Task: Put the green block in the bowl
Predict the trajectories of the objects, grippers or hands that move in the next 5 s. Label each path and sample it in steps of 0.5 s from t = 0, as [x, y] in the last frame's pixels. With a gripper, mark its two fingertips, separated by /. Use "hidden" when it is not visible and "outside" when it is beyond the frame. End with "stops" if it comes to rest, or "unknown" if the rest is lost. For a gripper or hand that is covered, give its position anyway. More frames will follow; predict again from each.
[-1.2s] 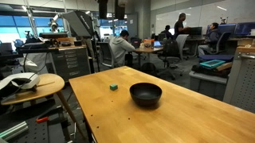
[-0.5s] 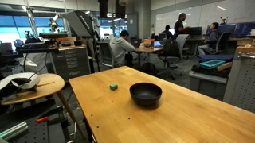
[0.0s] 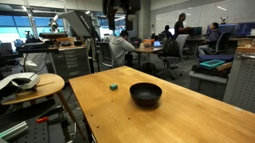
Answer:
green block: [114, 87] [114, 87] [114, 87] [114, 87] [114, 87] [114, 87] [114, 87] [114, 87] [117, 86] [126, 85] [136, 84]
gripper: [129, 30]/[113, 31] [121, 51]/[108, 50] [110, 63]/[99, 61] [104, 73]/[94, 71] [108, 81]/[99, 78] [115, 84]/[105, 81] [119, 85]/[110, 82] [117, 90]/[109, 87] [118, 89]/[114, 87] [131, 84]/[126, 83] [146, 80]/[140, 79]

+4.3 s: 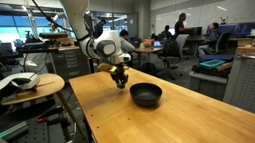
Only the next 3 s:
green block: [121, 85] [131, 84] [141, 84] [142, 87] [142, 92] [142, 95] [142, 95]
gripper: [123, 88]/[119, 86] [141, 79]/[135, 78] [146, 85]/[141, 83] [144, 93]/[139, 90] [151, 94]/[143, 89] [159, 85]/[147, 79] [163, 74]/[150, 68]

